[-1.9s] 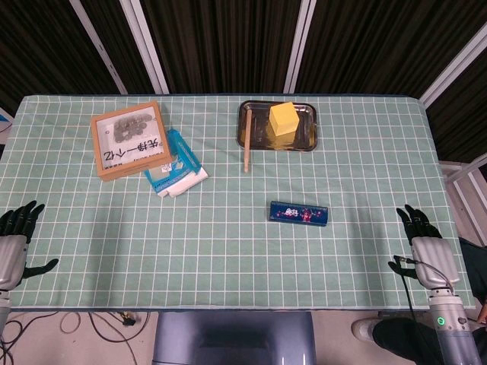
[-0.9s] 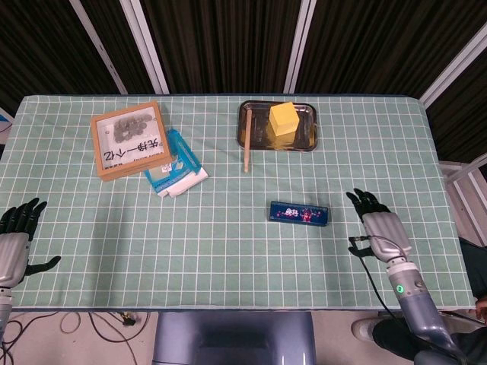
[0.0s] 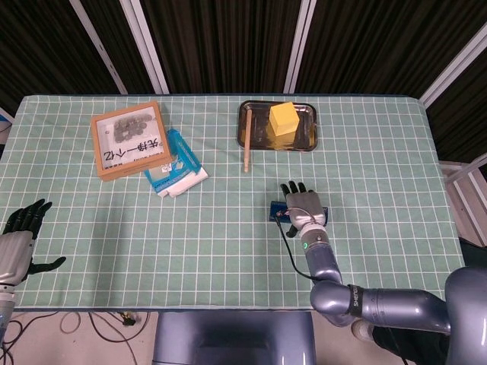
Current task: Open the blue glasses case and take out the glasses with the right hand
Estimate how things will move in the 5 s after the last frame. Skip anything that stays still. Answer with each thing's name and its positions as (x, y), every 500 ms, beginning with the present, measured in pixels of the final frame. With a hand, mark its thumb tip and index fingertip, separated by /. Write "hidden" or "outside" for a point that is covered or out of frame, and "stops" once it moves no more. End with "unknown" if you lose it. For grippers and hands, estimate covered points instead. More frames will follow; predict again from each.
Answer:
blue glasses case: (298, 214) (298, 214) (298, 214) (298, 214) (299, 214) (300, 213) (300, 213) (300, 209) (299, 202) stops
right robot hand: (287, 234)/(282, 185) (282, 227)/(278, 189) (282, 226)/(279, 194) (282, 226)/(278, 197) (281, 226)/(277, 199) (282, 225)/(278, 200) (283, 223)/(279, 199) (288, 215)/(283, 191) (289, 201)/(285, 172) (292, 210)/(286, 178) (300, 236)/(293, 205)

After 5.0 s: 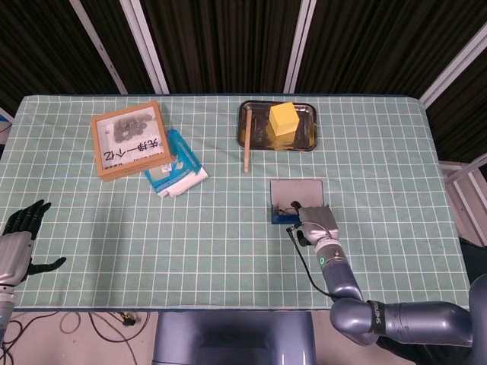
blue glasses case: (299, 202) (299, 202) (297, 203) (290, 212) (294, 226) (306, 241) (318, 246) (328, 247) (333, 243) (333, 239) (333, 238)
thin-framed glasses: (301, 213) (301, 213) (300, 212) (297, 221) (306, 230) (321, 236) (330, 236) (336, 233) (334, 228) (330, 224) (329, 224)
right robot hand: (301, 236)/(293, 205) (295, 239)/(290, 211) (291, 242)/(288, 215) (290, 253)/(286, 229) (303, 258)/(303, 240) (325, 263)/(326, 246) (345, 263)/(345, 246) (357, 259)/(356, 243) (357, 254)/(355, 233) (352, 247)/(350, 224) (354, 248)/(353, 223)

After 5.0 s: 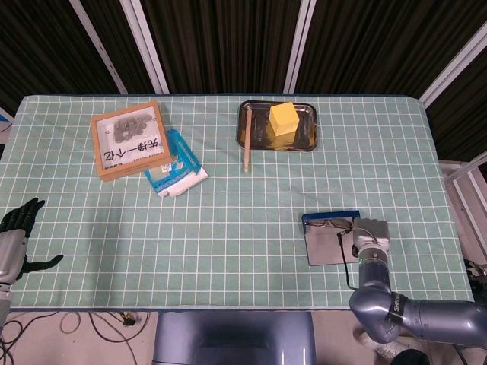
right robot hand: (355, 248)/(353, 223) (355, 231)/(354, 196) (343, 225)/(341, 200) (339, 224)/(336, 206) (339, 223)/(336, 209) (339, 223)/(338, 210) (339, 223)/(338, 211) (338, 223)/(336, 211) (338, 224)/(337, 212) (337, 223)/(336, 211) (333, 219)/(331, 207)

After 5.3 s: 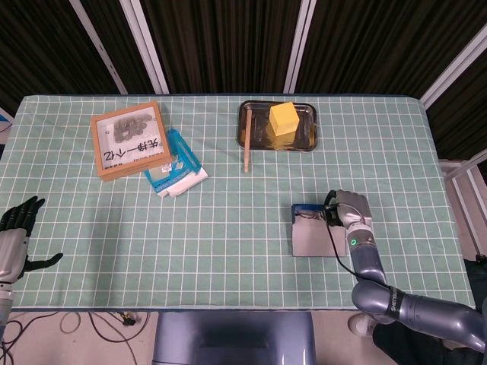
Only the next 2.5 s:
blue glasses case: (320, 230) (313, 219) (309, 208) (306, 198) (304, 181) (304, 176)
thin-framed glasses: (318, 215) (313, 218) (322, 243) stops
right robot hand: (328, 214)/(326, 203) (322, 205)/(319, 192) (319, 199)/(318, 184) (315, 189)/(314, 174) (312, 176)/(315, 148) (321, 193)/(329, 148)

